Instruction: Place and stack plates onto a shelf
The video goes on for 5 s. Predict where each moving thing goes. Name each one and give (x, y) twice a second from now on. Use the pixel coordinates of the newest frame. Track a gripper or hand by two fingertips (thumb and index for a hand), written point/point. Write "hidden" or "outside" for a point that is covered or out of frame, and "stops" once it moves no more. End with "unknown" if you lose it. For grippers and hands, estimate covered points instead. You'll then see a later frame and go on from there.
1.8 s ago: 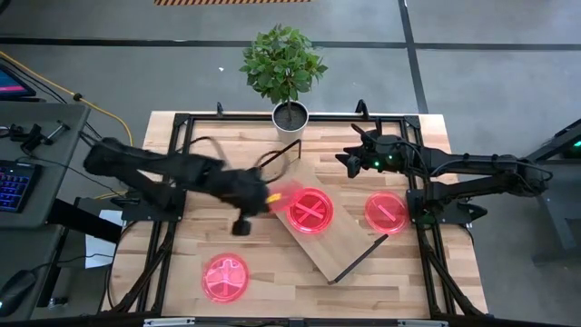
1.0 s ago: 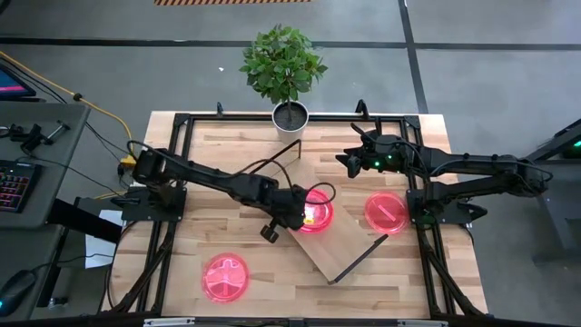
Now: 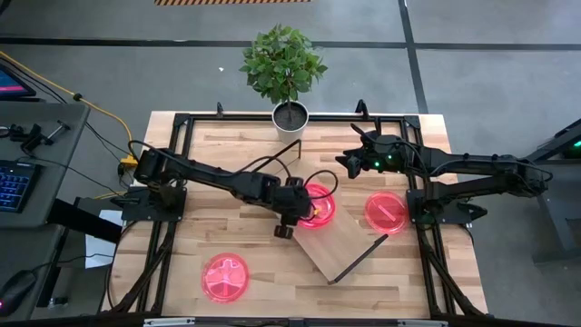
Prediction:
translucent pink plate: (387, 213) (387, 213) (387, 213) (387, 213) (387, 213) (384, 212) (366, 196) (361, 192) (361, 192) (361, 192) (355, 190)
robot's left gripper: (304, 209)/(302, 219) (301, 204)/(298, 214) (283, 190)/(283, 200) (274, 168)/(275, 177) (274, 165)/(276, 174) stops
robot's right gripper: (336, 158)/(343, 153) (335, 157)/(342, 154) (355, 185)/(365, 186) (382, 205)/(392, 201) (384, 205)/(384, 205) (376, 208)/(376, 208) (355, 189)/(355, 189) (364, 166)/(364, 166) (374, 172)/(379, 173) (371, 184)/(380, 185) (374, 187)/(374, 187)

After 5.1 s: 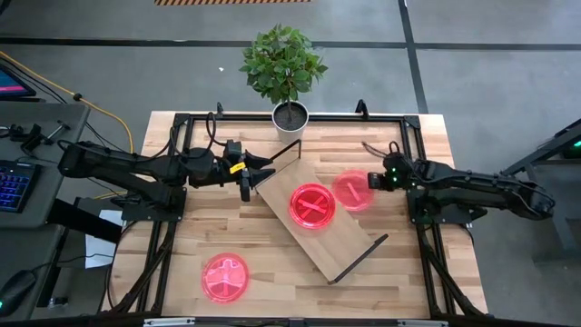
translucent pink plate: (353, 190) (341, 191) (329, 192) (321, 197) (314, 202) stops
translucent pink plate: (225, 277) (225, 277) (225, 277) (225, 277) (225, 277) (225, 277) (225, 277) (225, 277) (225, 278) (226, 282) (255, 253)
robot's left gripper: (273, 162)/(276, 170) (273, 162)/(276, 170) (273, 161)/(276, 169) (273, 158)/(276, 166) (273, 158)/(276, 166) (273, 158)/(276, 166) (270, 203)/(268, 210) (235, 255)/(231, 265) (235, 252)/(232, 262) (232, 258)/(231, 263) (244, 236)/(244, 236)
robot's right gripper: (371, 186)/(371, 186) (369, 158)/(369, 158) (349, 179)/(349, 179) (331, 193)/(331, 193) (329, 193)/(332, 193) (334, 188)/(340, 185) (336, 183)/(341, 179) stops

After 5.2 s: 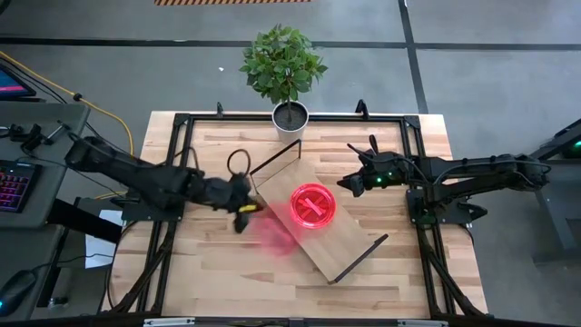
translucent pink plate: (275, 233) (299, 206) (309, 207) (310, 201) (312, 204) stops
robot's left gripper: (262, 210)/(262, 210) (277, 200)/(277, 200) (289, 207)/(289, 207) (290, 202)/(290, 202) (288, 202)/(293, 200) (279, 186)/(283, 192) (248, 178)/(248, 179) (230, 182)/(230, 182) (227, 179)/(227, 179) stops
robot's right gripper: (338, 183)/(343, 179) (340, 182)/(346, 178) (341, 178)/(347, 175) (341, 178)/(347, 175) (340, 177)/(346, 174) (335, 173)/(338, 169) (333, 168)/(334, 163) (334, 165)/(334, 164) (342, 165)/(342, 165) (356, 186)/(356, 186) (365, 190)/(365, 190)

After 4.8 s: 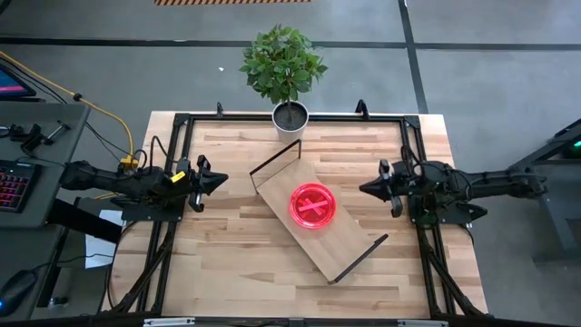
human hand: outside outside outside outside outside outside (0, 270)/(18, 258) (0, 276)/(14, 266) (0, 285)/(17, 276) stops

